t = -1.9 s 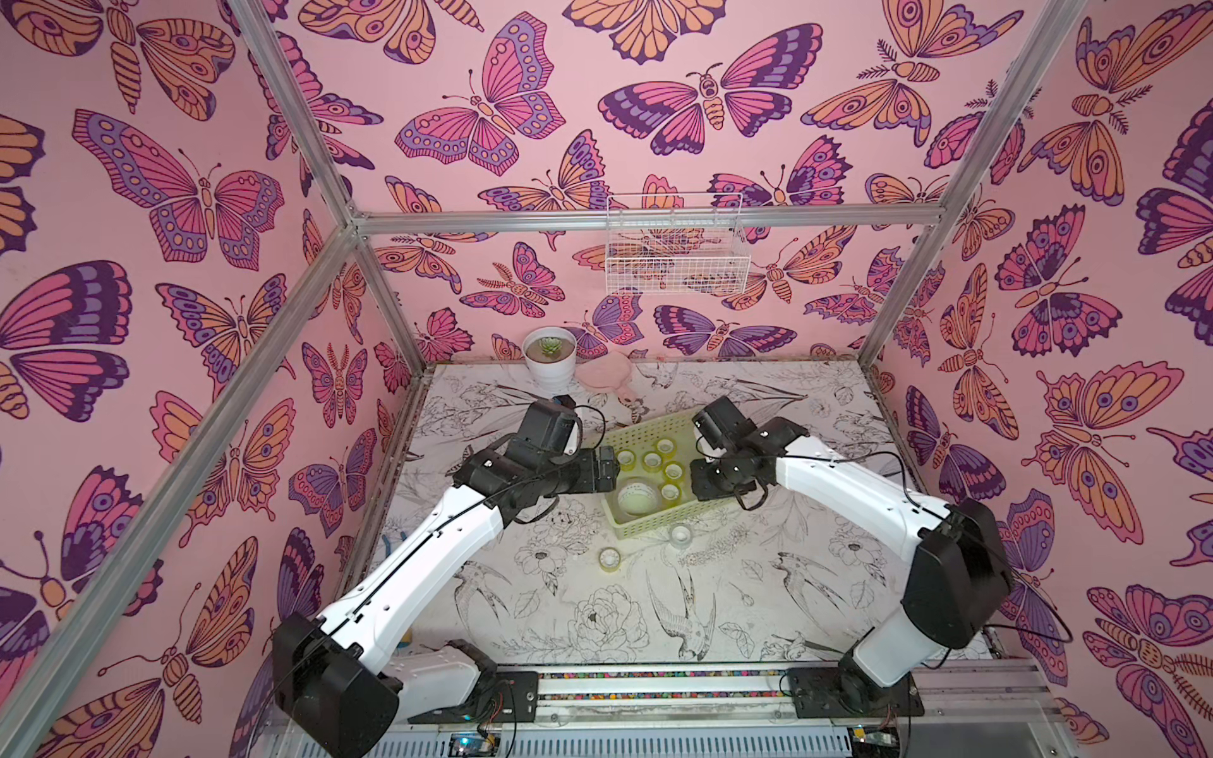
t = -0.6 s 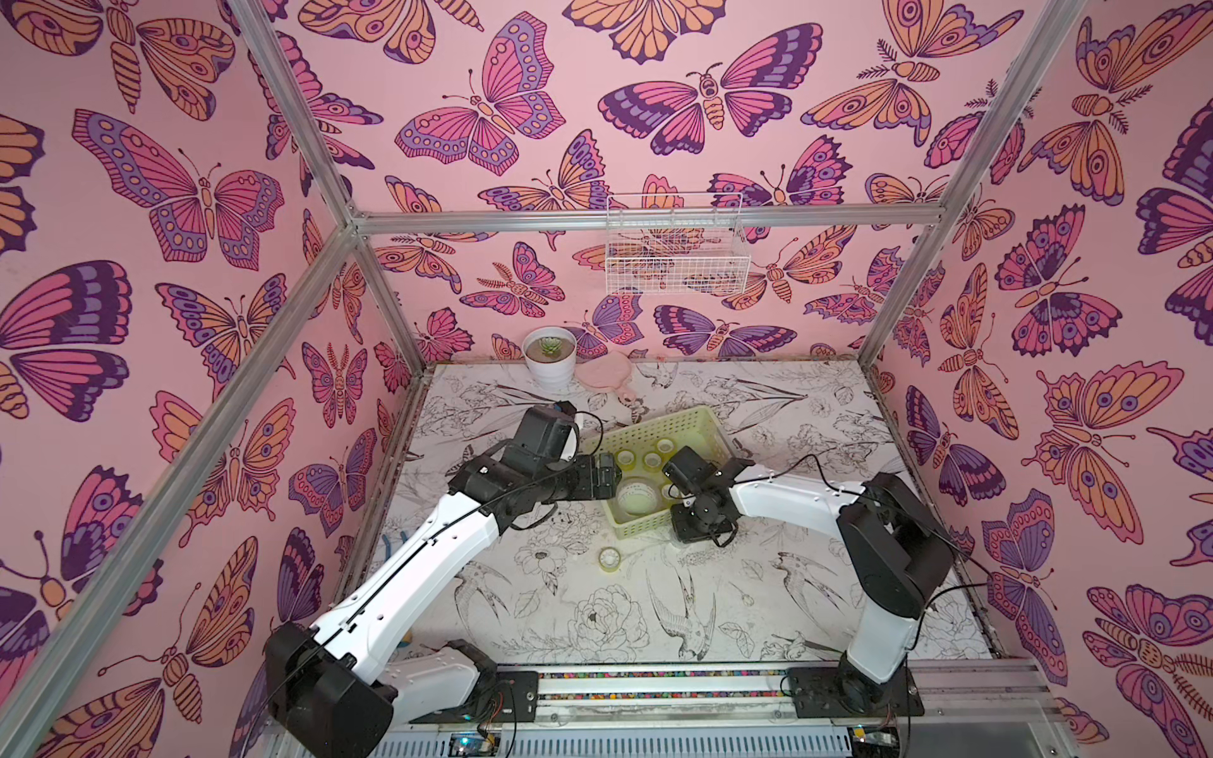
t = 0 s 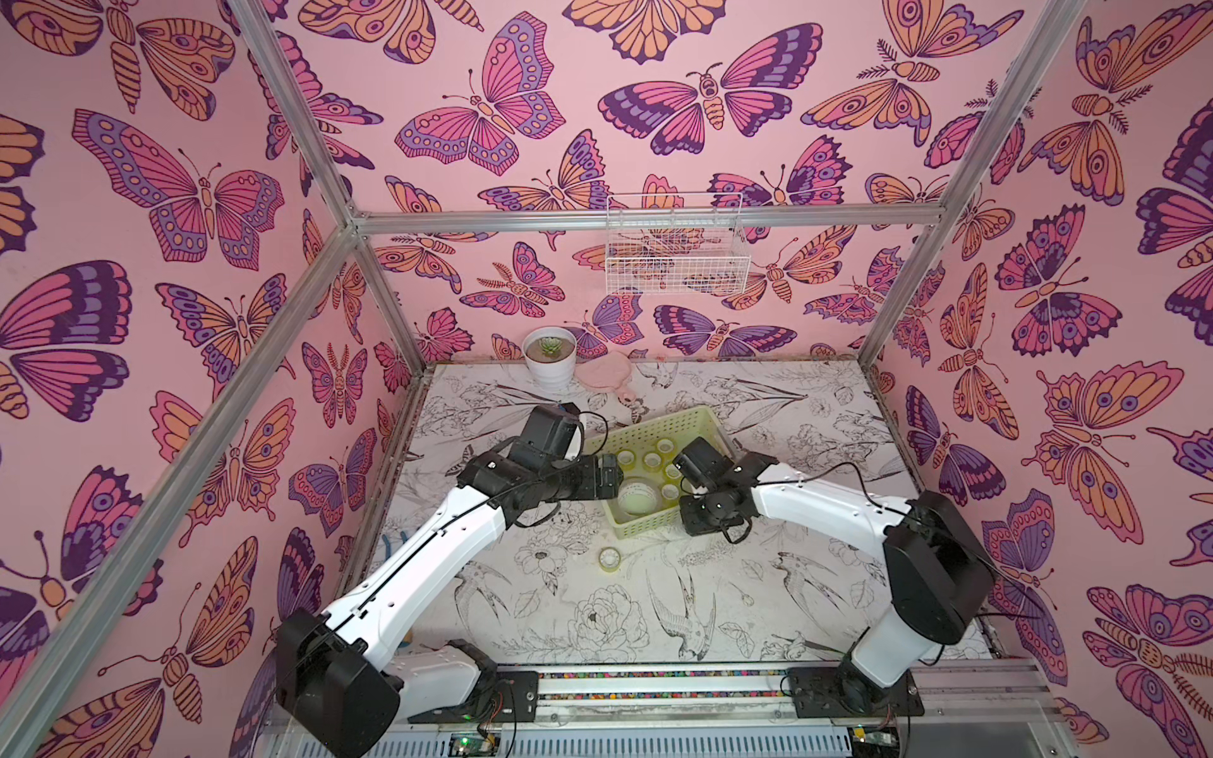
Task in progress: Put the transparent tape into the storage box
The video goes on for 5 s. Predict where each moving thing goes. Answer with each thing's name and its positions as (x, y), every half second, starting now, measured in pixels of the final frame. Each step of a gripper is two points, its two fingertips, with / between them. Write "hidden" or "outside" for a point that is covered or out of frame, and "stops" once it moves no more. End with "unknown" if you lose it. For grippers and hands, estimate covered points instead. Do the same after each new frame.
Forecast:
robot's left gripper: (573, 479)/(621, 476) (584, 476)/(631, 472) (590, 469)/(637, 465) (591, 469)/(638, 464) (591, 467)/(638, 463) (573, 466)/(622, 459) (543, 492)/(593, 481) (515, 533)/(566, 516) (508, 547)/(559, 528) stops
robot's right gripper: (693, 525)/(700, 524) (707, 468)/(713, 468) (702, 443)/(707, 443) (698, 434)/(701, 434) (688, 433)/(698, 433) (679, 444)/(699, 442) (639, 501)/(664, 489) (611, 551)/(630, 535) (612, 561)/(628, 547) (607, 557)/(621, 546) (609, 552)/(613, 549)

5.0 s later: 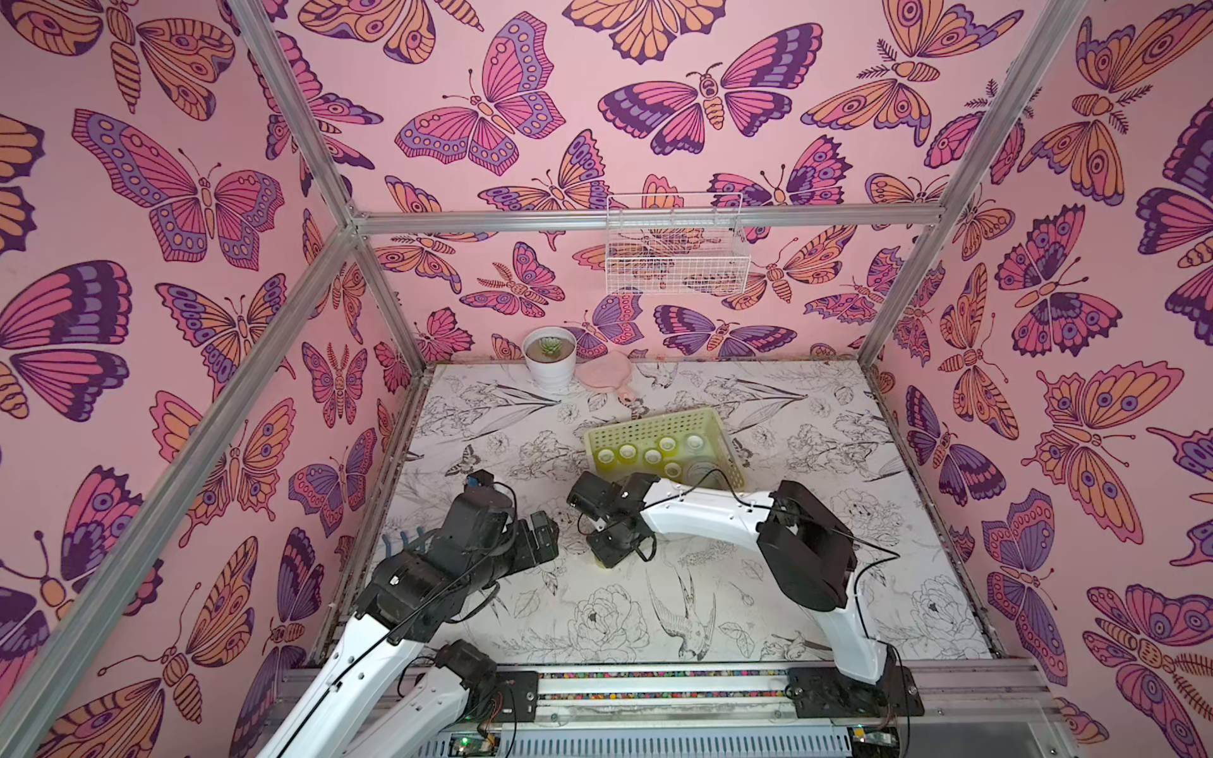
robot's left gripper: (504, 546)/(555, 527) (512, 524)/(565, 509) (541, 495)/(592, 483) (563, 477)/(612, 469) stops
robot's right gripper: (609, 552)/(613, 549) (617, 506)/(620, 504) (664, 457)/(666, 456) (685, 445)/(687, 444) (685, 444)/(687, 444) (690, 448)/(693, 447) (694, 446)/(696, 446) (689, 451)/(692, 450) (687, 452)/(699, 450) (679, 441)/(691, 439) (672, 460)/(684, 458)

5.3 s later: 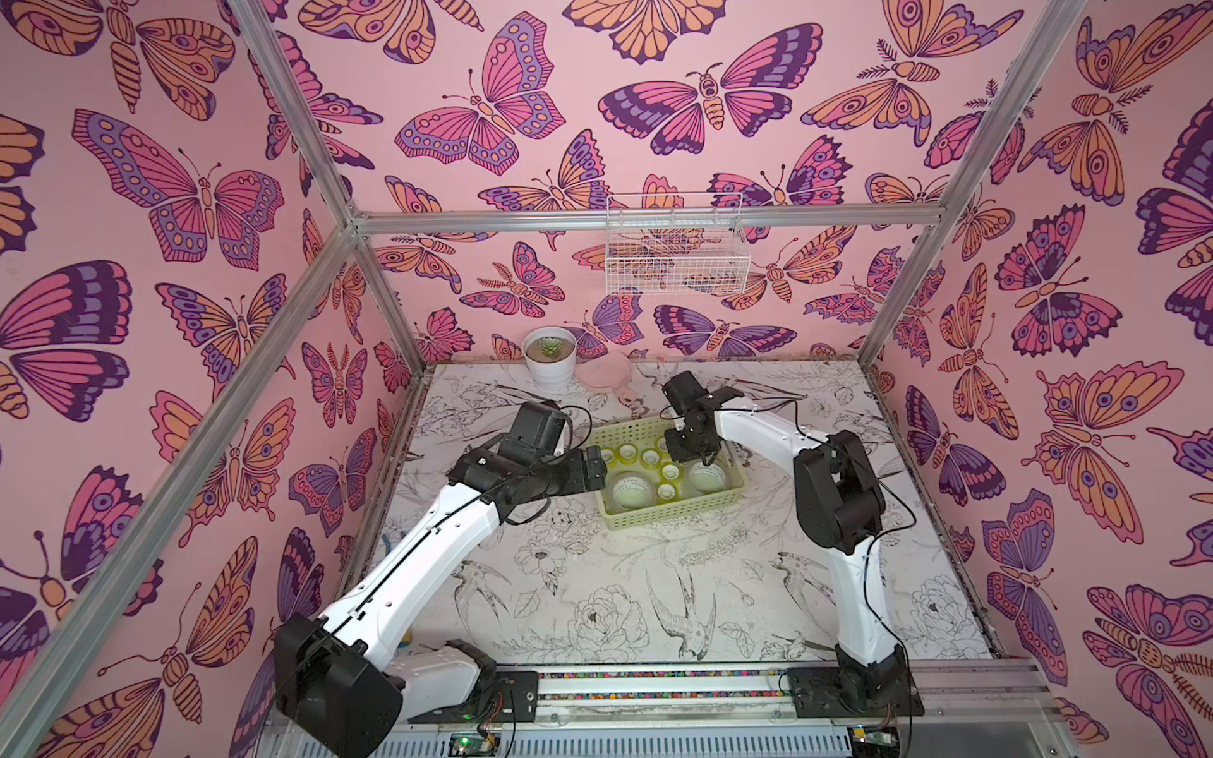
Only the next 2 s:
robot's left gripper: (556, 478)/(605, 469) (551, 476)/(600, 467) (493, 458)/(545, 443) (439, 478)/(488, 458) (417, 493)/(463, 469)
robot's right gripper: (677, 456)/(688, 453) (670, 441)/(697, 435) (738, 414)/(787, 417) (786, 443)/(837, 448) (807, 449)/(858, 454)

